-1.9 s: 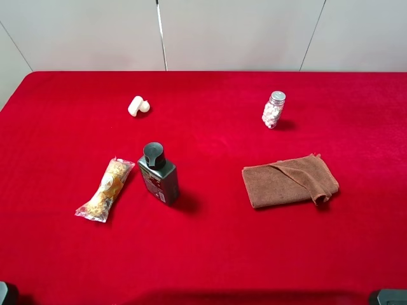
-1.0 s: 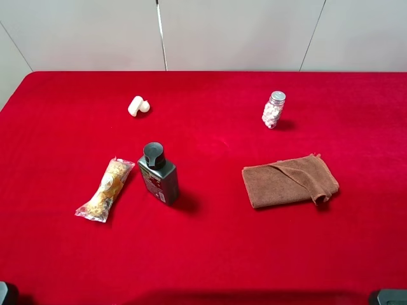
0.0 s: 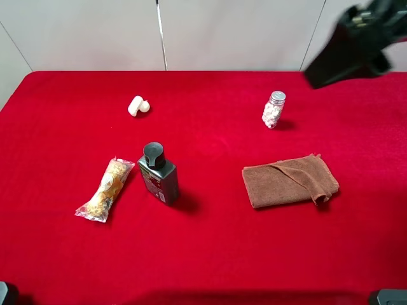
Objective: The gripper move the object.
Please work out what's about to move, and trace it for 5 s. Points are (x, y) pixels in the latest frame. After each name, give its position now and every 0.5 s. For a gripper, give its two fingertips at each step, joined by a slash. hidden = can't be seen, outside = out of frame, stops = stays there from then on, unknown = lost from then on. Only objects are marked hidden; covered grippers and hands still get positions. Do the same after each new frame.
dark gray pump bottle: (159, 175) (159, 175) (159, 175) (159, 175) (159, 175) (159, 175) (159, 175) (161, 175) (163, 174) (168, 161) (184, 137)
black robot gripper: (308, 83)/(312, 80) (236, 117)/(240, 113) (183, 144)/(193, 136) (159, 163)/(183, 141) (140, 180)/(176, 146) (144, 187)/(180, 151) (148, 189)/(179, 153) (154, 186)/(174, 161) (158, 182)/(169, 167) (162, 170)/(175, 155) (177, 145)/(191, 132)

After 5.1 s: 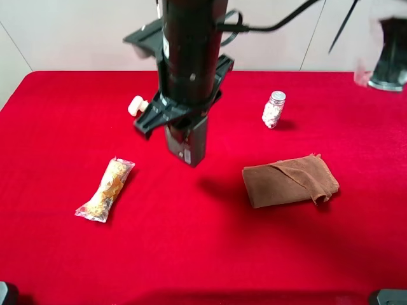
dark gray pump bottle: (187, 133) (210, 87) (244, 61) (284, 51) (318, 46) (328, 64) (328, 81) (317, 95) (314, 101) stops
black robot gripper: (180, 141)/(193, 128) (201, 92)/(217, 82) (236, 64)/(253, 57) (275, 52)/(293, 47) (309, 48)/(328, 45) (319, 65)/(337, 62) (319, 83)/(337, 80) (310, 97)/(326, 95) (305, 104)/(325, 101) (299, 103)/(332, 100) (298, 98)/(341, 93)

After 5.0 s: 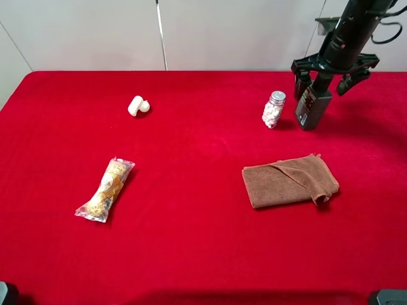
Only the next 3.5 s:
black robot gripper: (297, 100)/(340, 95) (314, 75)/(363, 71) (330, 49)/(386, 46) outside outside outside outside outside

